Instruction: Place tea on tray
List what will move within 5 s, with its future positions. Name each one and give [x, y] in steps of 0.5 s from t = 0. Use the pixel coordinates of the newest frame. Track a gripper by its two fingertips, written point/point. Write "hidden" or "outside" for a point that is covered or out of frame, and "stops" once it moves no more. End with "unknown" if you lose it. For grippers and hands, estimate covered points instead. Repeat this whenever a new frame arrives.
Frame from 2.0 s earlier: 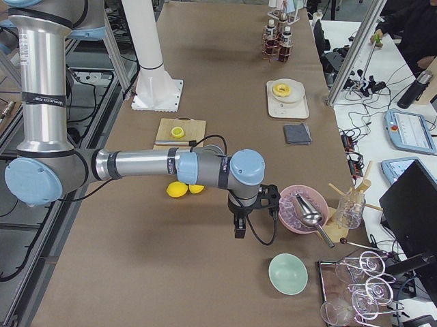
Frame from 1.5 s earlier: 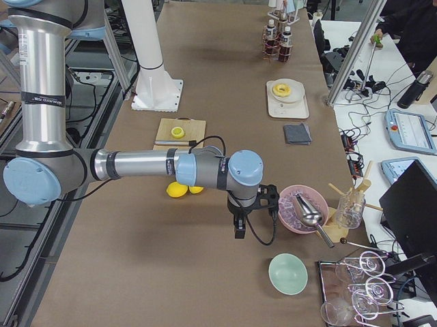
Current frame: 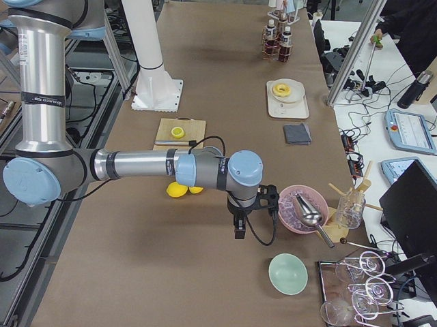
robot's left gripper: outside outside outside outside outside outside outside/[251, 1] [254, 1]/[252, 5] [258, 7]/[255, 12] [262, 12]/[260, 19] [265, 21]/[262, 29]

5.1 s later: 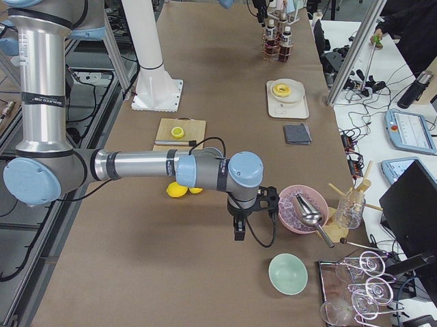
tea bottle with white cap: [270, 40] [270, 40] [270, 40] [270, 40] [271, 37] [272, 28] [272, 21] [263, 26] [253, 32] [243, 55] [237, 68]
robot's left gripper: [265, 21]/[263, 30] [268, 21]/[266, 29] [271, 21]/[269, 29] [271, 23]/[269, 29] [270, 26]/[270, 29] [276, 17]/[276, 20] [277, 1]/[277, 4] outside [257, 13]/[257, 15] [245, 36]/[245, 39] [238, 53]/[238, 57]

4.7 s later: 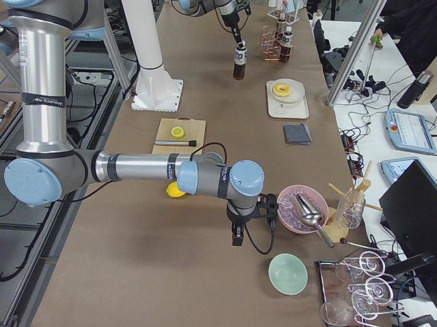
tea bottle with white cap: [240, 62] [235, 71] [231, 79] [231, 80] stops
robot's left gripper: [242, 42]/[243, 46] [236, 58]/[236, 61] [231, 65]/[232, 68] [231, 65]/[231, 69] [230, 69]/[230, 72] [229, 64]/[230, 72] [238, 58]/[239, 65] [253, 49]/[253, 57] [256, 39]/[256, 47] [258, 16]/[256, 25] outside/[252, 6]
robot's right gripper: [236, 215]/[236, 240] [237, 215]/[236, 240] [236, 215]/[236, 241] [235, 216]/[235, 241] [235, 216]/[235, 241] [237, 215]/[236, 240] [238, 214]/[238, 239] [241, 213]/[241, 238] [252, 197]/[254, 222] [263, 155]/[269, 176] [264, 104]/[268, 120]

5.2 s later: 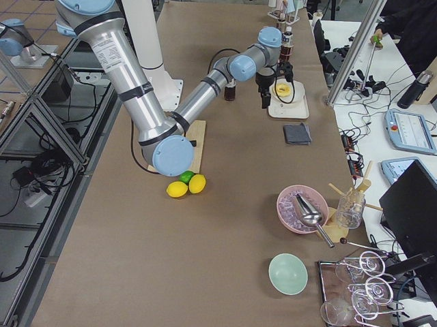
tea bottle with white cap: [230, 83] [230, 83] [230, 83] [230, 83] [230, 83] [230, 83] [230, 83] [237, 83] [256, 83] [276, 83] [288, 86]
robot's right gripper: [260, 92]/[264, 107] [247, 69]/[247, 81] [234, 61]/[233, 72] [231, 62]/[231, 72] [232, 63]/[232, 72] [232, 67]/[232, 73] [231, 68]/[231, 73] [232, 67]/[232, 71] [245, 58]/[245, 62] [272, 60]/[273, 64] [295, 69]/[296, 73]

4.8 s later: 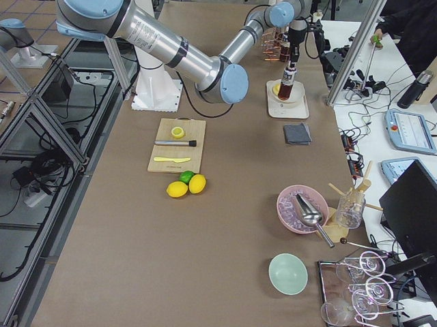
tea bottle with white cap: [287, 82] [290, 90] [293, 97] stops
robot's right gripper: [289, 63]/[290, 67] [298, 75]/[299, 79] [298, 79]/[299, 83] [296, 80]/[297, 84] [295, 81]/[296, 86] [297, 71]/[299, 82] [288, 61]/[290, 72] [271, 91]/[275, 102] [266, 143]/[277, 155] [252, 190]/[263, 210] [239, 204]/[246, 228]

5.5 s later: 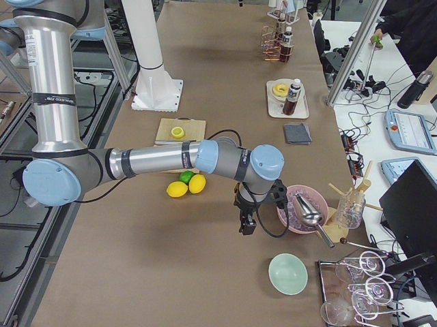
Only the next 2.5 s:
robot's left gripper: [242, 4]/[241, 9] outside/[241, 4] outside stops
robot's right gripper: [237, 206]/[242, 231] [238, 212]/[243, 237] [242, 216]/[245, 241] stops

